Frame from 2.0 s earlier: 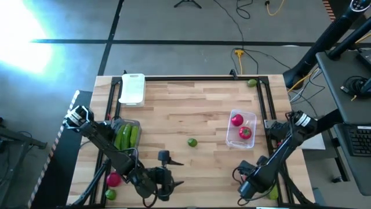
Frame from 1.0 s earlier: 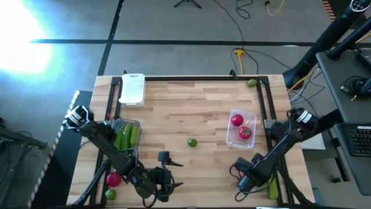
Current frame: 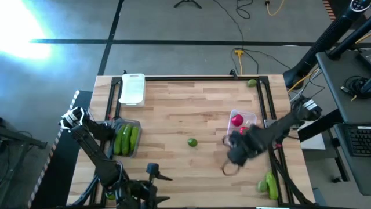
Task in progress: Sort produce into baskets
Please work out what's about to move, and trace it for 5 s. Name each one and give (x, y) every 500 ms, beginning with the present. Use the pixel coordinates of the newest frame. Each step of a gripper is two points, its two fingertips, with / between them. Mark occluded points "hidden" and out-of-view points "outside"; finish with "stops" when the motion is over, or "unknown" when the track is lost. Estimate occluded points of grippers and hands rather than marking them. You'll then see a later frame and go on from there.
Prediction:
red tomato: (235, 143) (234, 127) (235, 126) (236, 125) (237, 125) (237, 125) hidden hidden hidden (238, 123) (238, 123)
red tomato: hidden hidden hidden hidden hidden hidden hidden (160, 176) (171, 170) (183, 170) (185, 171)
red tomato: (237, 120) hidden hidden hidden (244, 118) (245, 118) hidden hidden hidden (249, 119) (249, 119)
robot's left gripper: (172, 181)/(170, 197) (171, 180)/(169, 196) (162, 176)/(161, 193) (124, 175)/(128, 189) (110, 170)/(114, 184) (115, 175)/(118, 188) (143, 179)/(144, 191) (161, 169)/(161, 182) (176, 166)/(176, 179) (186, 166)/(186, 177) (186, 167)/(187, 179)
robot's right gripper: (240, 150)/(246, 140) (230, 132)/(237, 125) (230, 131)/(239, 121) (224, 143)/(232, 130) (226, 153)/(233, 139) (224, 154)/(231, 140) (230, 142)/(238, 129) (239, 122)/(250, 113) (217, 144)/(224, 131) (202, 184)/(202, 167) (191, 181)/(192, 164)

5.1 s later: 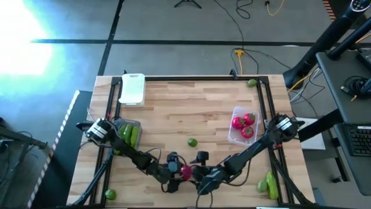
red tomato: (185, 172) (189, 172) (194, 168) (199, 163) (215, 150) (233, 134) (235, 133) hidden (235, 135) stops
robot's left gripper: (186, 167)/(187, 180) (185, 166)/(186, 180) (179, 161)/(180, 175) (173, 156)/(178, 172) (170, 157)/(172, 174) (169, 156)/(171, 173) (169, 156)/(171, 173) (172, 157)/(175, 174) (194, 148)/(191, 162) (197, 135)/(193, 147) (196, 137)/(192, 148)
robot's right gripper: (189, 180)/(190, 164) (187, 180)/(187, 164) (190, 180)/(190, 164) (195, 175)/(196, 163) (230, 137)/(238, 127) (234, 134)/(242, 126) (230, 136)/(240, 127) (208, 144)/(215, 130) (208, 159)/(212, 144) (214, 156)/(218, 141) (213, 153)/(216, 138)

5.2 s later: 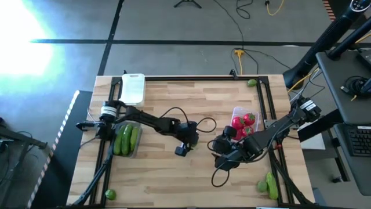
green lime: (192, 142) hidden hidden hidden hidden hidden (133, 102) stops
robot's left gripper: (197, 138)/(192, 149) (189, 132)/(188, 137) (154, 96)/(156, 101) (131, 90)/(136, 93) (134, 95)/(138, 98) (133, 95)/(139, 99) (150, 97)/(155, 104) (180, 123)/(180, 134) (191, 128)/(192, 138) stops
robot's right gripper: (212, 153)/(217, 138) (212, 153)/(217, 138) (214, 156)/(219, 141) (213, 157)/(217, 142) (213, 160)/(217, 145) (213, 161)/(217, 146) (231, 178)/(238, 163) (262, 193)/(275, 183) (266, 202)/(279, 192) (268, 202)/(278, 192) (269, 199)/(276, 192)

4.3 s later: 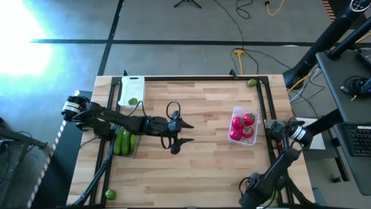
light green cucumber: (272, 185) (270, 183) (268, 181) (267, 179) (258, 162) (235, 159) (209, 159) (183, 160) (182, 162) (181, 162) (154, 150)
robot's left gripper: (194, 128)/(194, 139) (194, 127)/(194, 138) (194, 127)/(194, 138) (194, 127)/(194, 138) (191, 128)/(190, 139) (176, 144)/(175, 155) (172, 153)/(171, 164) (182, 150)/(181, 160) (185, 154)/(182, 165) (186, 160)/(184, 167) (158, 152)/(159, 159)
robot's right gripper: (266, 203)/(278, 193) (269, 200)/(276, 193) (268, 197)/(276, 190) (270, 193)/(275, 188) (264, 178)/(269, 174) (213, 160)/(215, 154) (194, 168)/(194, 161) (201, 171)/(200, 159) (207, 174)/(208, 159) (208, 174)/(208, 159) (199, 165)/(199, 150)

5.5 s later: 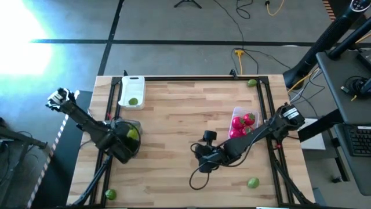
light green cucumber: (131, 137) (131, 138) (132, 140) (131, 144) stops
green lime: (111, 194) (111, 194) (111, 194) (111, 194) (111, 194) (112, 191) (113, 188) hidden hidden (132, 92) hidden
robot's left gripper: (125, 139)/(131, 141) (123, 135)/(131, 137) (121, 147)/(128, 154) (116, 176)/(119, 187) (107, 189)/(107, 202) (109, 188)/(108, 200) (115, 181)/(112, 189) (150, 129)/(150, 136) (131, 90)/(135, 94) (132, 91)/(138, 95) (129, 90)/(138, 95)
robot's right gripper: (196, 156)/(199, 141) (204, 160)/(205, 145) (214, 160)/(215, 144) (211, 156)/(213, 141) (208, 158)/(210, 143) (208, 159)/(210, 143) (209, 158)/(211, 143) (214, 162)/(215, 146) (224, 170)/(227, 155) (225, 172)/(229, 157) (226, 173)/(230, 158)

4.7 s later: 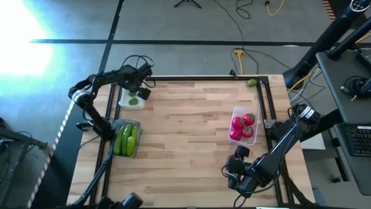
robot's left gripper: (130, 90)/(138, 94) (134, 89)/(143, 95) (162, 106)/(167, 117) (179, 119)/(182, 131) (184, 121)/(187, 133) (183, 121)/(186, 134) (178, 132)/(180, 144) (169, 142)/(171, 154) (173, 137)/(177, 148) (185, 132)/(189, 143) (190, 129)/(195, 139)
robot's right gripper: (226, 173)/(229, 158) (226, 171)/(230, 156) (235, 182)/(237, 166) (255, 192)/(254, 176) (256, 191)/(253, 178) (244, 181)/(242, 174) (201, 142)/(200, 135) (193, 134)/(192, 128) (193, 137)/(192, 128) (206, 154)/(205, 145) (208, 155)/(208, 147)

